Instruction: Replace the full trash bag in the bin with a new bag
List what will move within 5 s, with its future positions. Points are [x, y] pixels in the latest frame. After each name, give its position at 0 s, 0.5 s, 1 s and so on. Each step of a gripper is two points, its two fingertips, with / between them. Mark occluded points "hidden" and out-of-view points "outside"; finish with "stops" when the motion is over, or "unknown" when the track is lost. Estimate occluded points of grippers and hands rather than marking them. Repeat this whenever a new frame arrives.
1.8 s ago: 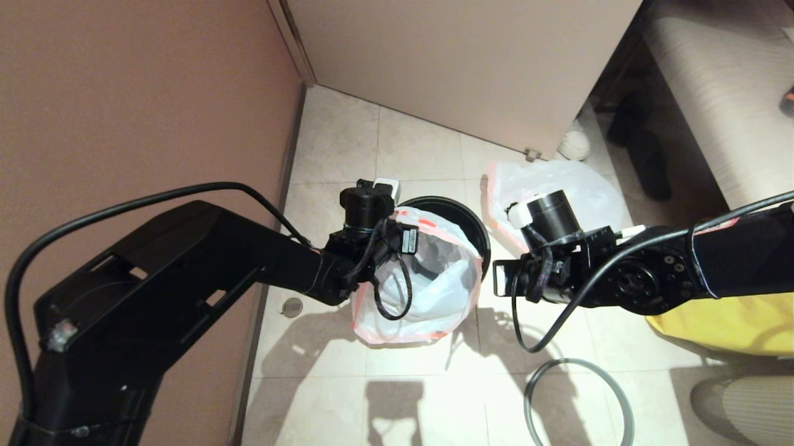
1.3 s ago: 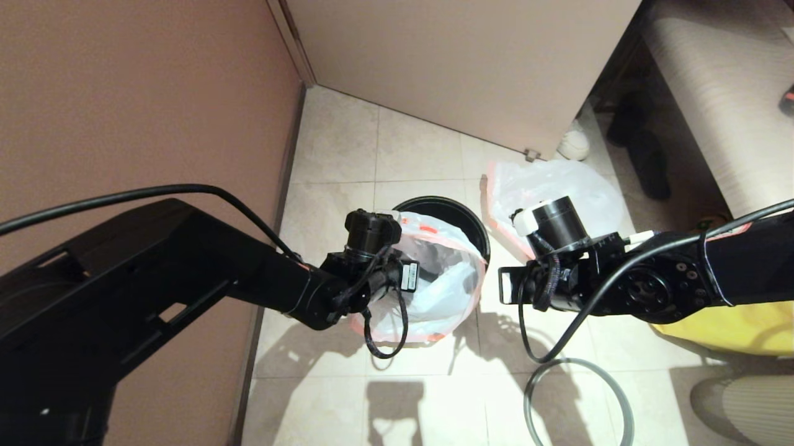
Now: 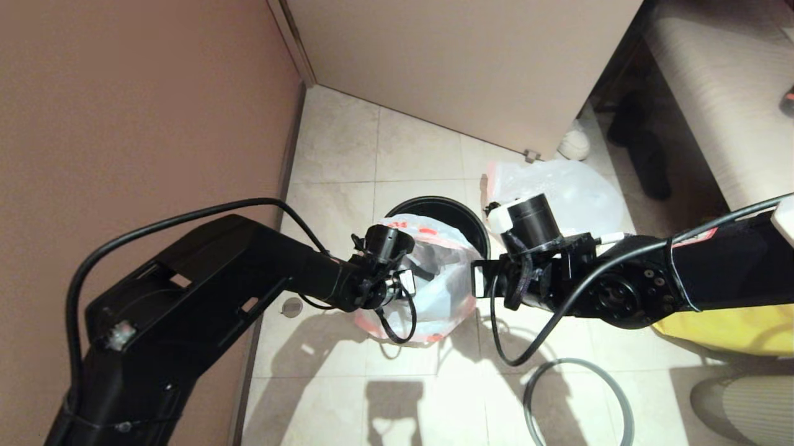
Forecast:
black round trash bin: [431, 256] [437, 275] [437, 274] [439, 273] [437, 270] [433, 267] [432, 265] [429, 263] [427, 260] [429, 263] [434, 268]
robot's left gripper: [378, 287]/[410, 283] [393, 286]/[398, 285] [391, 284]/[396, 283] [387, 282]/[392, 281] [379, 279]/[384, 277] [379, 276]/[384, 274] [380, 273]/[385, 271] [376, 272]/[381, 270] [377, 275]/[383, 273] [380, 282]/[385, 281] [385, 289]/[390, 288]
robot's right gripper: [488, 270]/[490, 270] [469, 292]/[470, 292] [463, 300]/[464, 300] [457, 342]/[458, 341] [461, 305]/[463, 305] [468, 307]/[469, 307] [476, 299]/[477, 298] [486, 301]/[487, 301] [483, 284]/[484, 284] [499, 255]/[500, 255] [503, 244]/[504, 243]

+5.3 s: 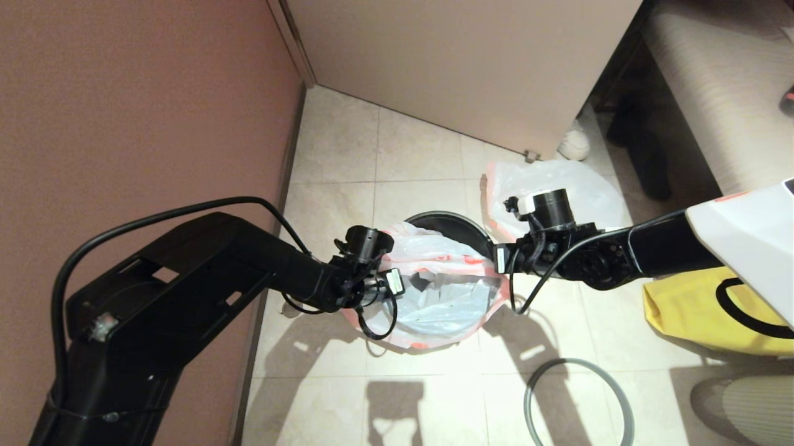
robot's left gripper: [385, 288]/[390, 287] [385, 287]/[390, 286] [387, 289]/[392, 288] [387, 288]/[392, 287] [386, 286]/[391, 284] [386, 285]/[391, 283] [386, 287]/[391, 285] [389, 288]/[394, 287] [390, 285]/[395, 284] [391, 285]/[396, 284] [379, 287]/[408, 280]
robot's right gripper: [505, 252]/[506, 252] [483, 270]/[505, 264] [476, 269]/[506, 247] [468, 282]/[498, 250] [475, 269]/[484, 259] [475, 269]/[476, 269] [485, 240]/[485, 239] [493, 226]/[493, 226] [503, 226]/[503, 226] [498, 236]/[498, 235] [498, 236]/[499, 235]

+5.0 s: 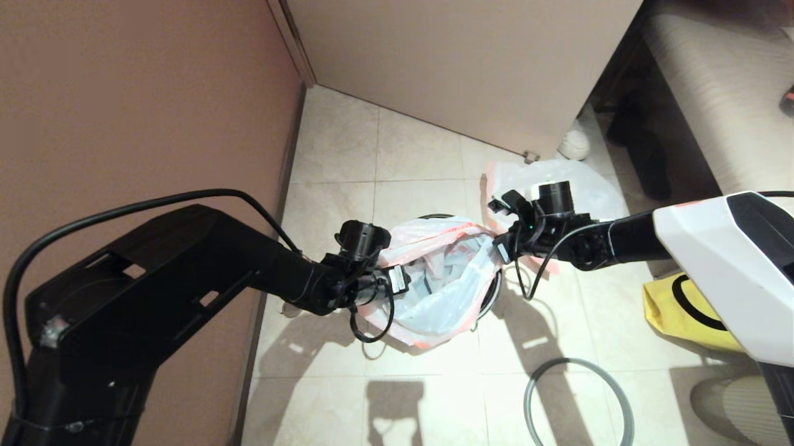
white trash bag with red trim: [429, 280] [428, 278] [429, 274] [429, 274] [428, 275] [435, 276] [437, 273] [440, 269] [441, 269] [440, 275] [440, 276]
robot's left gripper: [379, 287]/[408, 280] [364, 277]/[403, 269] [356, 266]/[399, 256] [363, 260]/[401, 251] [392, 259]/[393, 259] [404, 268]/[405, 268] [409, 232]/[409, 232] [399, 211]/[399, 211] [397, 220]/[398, 220] [389, 237]/[390, 236] [383, 255]/[384, 255]
robot's right gripper: [498, 236]/[499, 235] [498, 238]/[499, 238] [503, 233]/[504, 232] [504, 230]/[505, 230] [504, 231]/[505, 230] [508, 228]/[509, 228] [511, 227]/[512, 227] [512, 224]/[513, 224] [511, 226]/[512, 225] [506, 241]/[507, 241] [507, 246]/[508, 246]

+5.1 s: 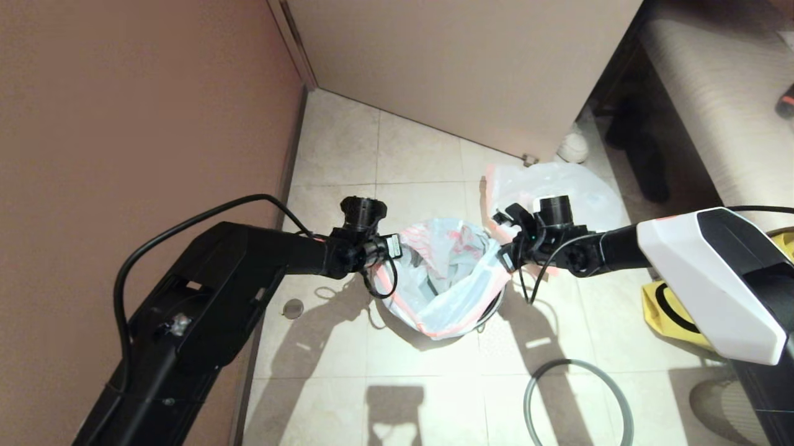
white trash bag with red trim: [440, 276] [442, 274] [443, 279] [443, 280] [442, 280] [440, 280] [438, 281] [439, 282] [440, 284] [439, 284] [422, 267]
black round trash bin: [442, 276] [444, 276] [444, 276] [444, 276] [444, 276] [444, 276] [443, 276] [443, 277] [443, 277] [441, 277] [424, 265]
robot's left gripper: [381, 257]/[382, 257] [367, 289]/[368, 289] [373, 300]/[373, 299] [370, 306]/[370, 306] [375, 317]/[376, 317] [388, 312]/[389, 312] [392, 318]/[393, 318] [395, 320]/[396, 320] [394, 321]/[395, 321] [395, 324]/[395, 324] [389, 328]/[390, 328]
robot's right gripper: [507, 245]/[508, 244] [513, 248]/[514, 248] [508, 253]/[508, 252] [507, 243]/[508, 242] [504, 249]/[505, 249] [492, 265]/[492, 264] [479, 270]/[480, 269] [492, 297]/[493, 296] [502, 311]/[503, 310] [500, 317]/[501, 316] [478, 280]/[478, 280]

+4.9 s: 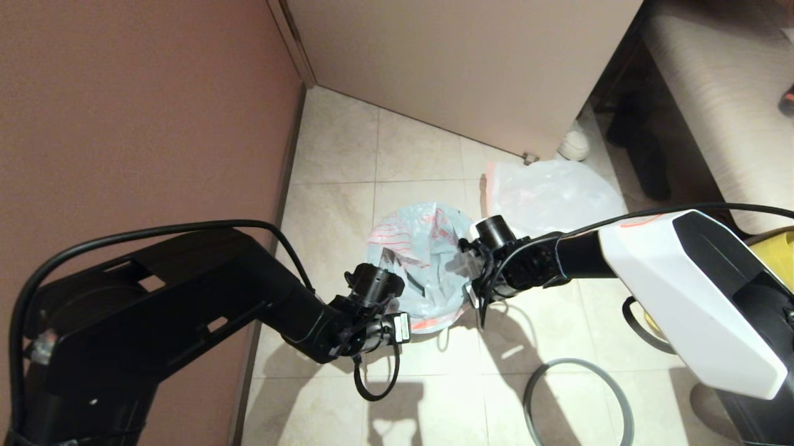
robot's left gripper: [392, 329]/[393, 329] [382, 317]/[383, 317] [383, 298]/[384, 298] [379, 304]/[380, 304] [388, 324]/[389, 324] [389, 329]/[390, 329] [391, 332]/[392, 332] [393, 335]/[394, 335] [394, 337]/[395, 337] stops
robot's right gripper: [482, 290]/[483, 290] [482, 276]/[483, 276] [510, 290]/[511, 290] [544, 296]/[545, 296] [612, 358]/[613, 357] [632, 379]/[633, 379] [623, 391]/[623, 390] [593, 383]/[594, 382] [575, 372]/[576, 371] [573, 369]/[578, 347] [571, 370]/[577, 338]

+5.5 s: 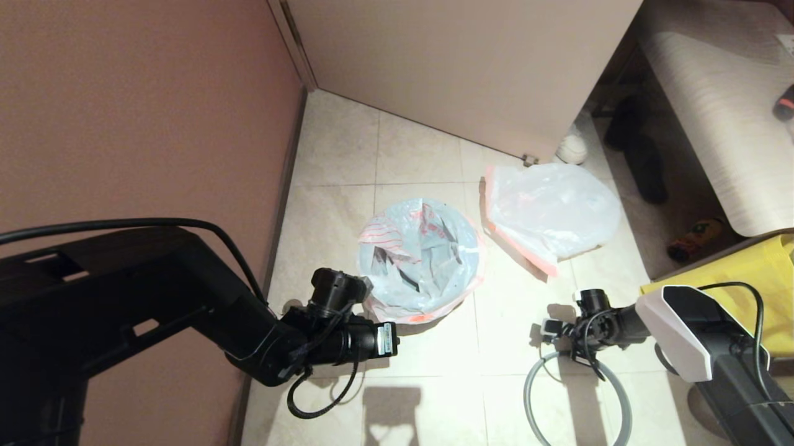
gray bin rim ring: [577, 404] [572, 397] [569, 388] [567, 318] [555, 218] [507, 207] [459, 197] [414, 190] [403, 237] [400, 248] [397, 253]
robot's left gripper: [396, 341]/[397, 341] [396, 341]/[397, 341] [395, 339]/[396, 339] [396, 334]/[396, 334] [396, 323]/[396, 323] [389, 279]/[390, 279] [382, 257]/[383, 257] [345, 218]/[346, 218] [333, 217]/[334, 216] stops
robot's right gripper: [575, 362]/[578, 341] [581, 360]/[582, 356] [592, 342]/[593, 339] [606, 282]/[608, 279] [606, 187]/[611, 184] [573, 136]/[578, 133] [560, 109]/[566, 106] [478, 181]/[483, 180] [465, 226]/[470, 225] [460, 234]/[465, 234] [458, 239]/[462, 238]

